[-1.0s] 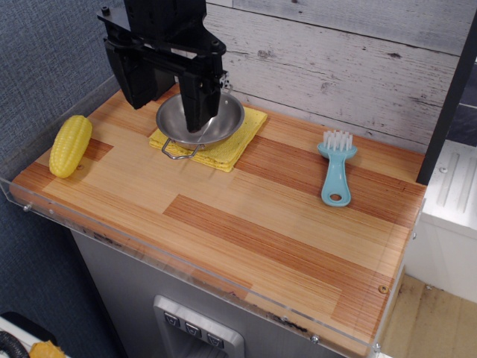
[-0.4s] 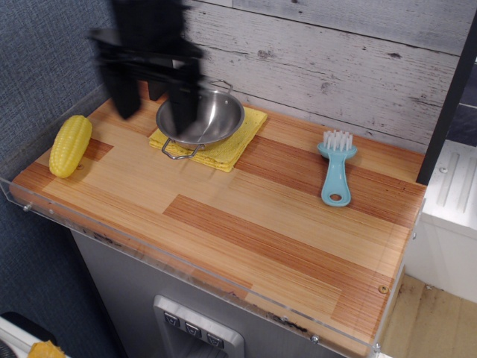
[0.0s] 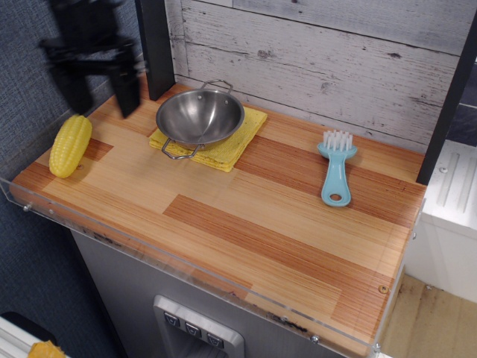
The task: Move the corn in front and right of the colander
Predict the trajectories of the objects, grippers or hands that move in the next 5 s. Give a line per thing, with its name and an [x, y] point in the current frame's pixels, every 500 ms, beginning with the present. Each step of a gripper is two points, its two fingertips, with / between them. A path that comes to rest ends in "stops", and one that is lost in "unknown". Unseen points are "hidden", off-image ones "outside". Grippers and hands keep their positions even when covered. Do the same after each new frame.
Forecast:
yellow toy corn cob: [71, 146] [71, 146] [69, 146] [70, 149] [70, 143] [74, 128] [146, 136] [203, 175] [229, 204] stops
black robot gripper: [82, 113]/[127, 115] [65, 128]/[106, 135] [54, 139]/[96, 149] [49, 152]/[93, 165] [49, 152]/[87, 162] [52, 138]/[89, 144] [122, 142]/[164, 151] [179, 185]/[219, 196] [203, 217]/[243, 227] [197, 217]/[245, 229] [161, 183]/[217, 194]

